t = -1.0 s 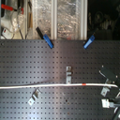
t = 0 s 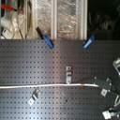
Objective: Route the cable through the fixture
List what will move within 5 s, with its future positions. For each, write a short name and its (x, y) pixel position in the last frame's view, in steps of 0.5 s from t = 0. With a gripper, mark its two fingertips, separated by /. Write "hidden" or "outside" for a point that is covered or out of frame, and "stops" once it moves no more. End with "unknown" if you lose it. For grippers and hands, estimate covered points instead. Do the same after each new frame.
white cable with red band: (58, 85) (57, 85) (55, 86) (52, 87) (51, 88) (51, 88) (52, 90) stops
robot's right gripper: (115, 89)/(115, 87) (112, 85)/(112, 84) (108, 84)/(108, 83) (100, 88)/(100, 87) (99, 89)/(99, 88) (100, 89)/(99, 88) (103, 89)/(102, 88) (101, 89)/(100, 89) (103, 90)/(102, 89) (104, 89)/(103, 89) (103, 89)/(102, 88)

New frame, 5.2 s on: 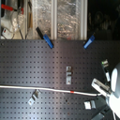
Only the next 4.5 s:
white cable with red band: (52, 90) (52, 90) (52, 90) (52, 90) (52, 90) (52, 90) (51, 90) (50, 90) (46, 90) (44, 89)
robot's right gripper: (102, 89)/(101, 88) (101, 89)/(100, 88) (101, 89)/(100, 88) (100, 89)/(99, 88) (100, 88)/(100, 87) (100, 87)/(99, 87) (100, 90)/(99, 89) (97, 92)/(96, 92) (90, 95)/(90, 94) (85, 96)/(85, 95)

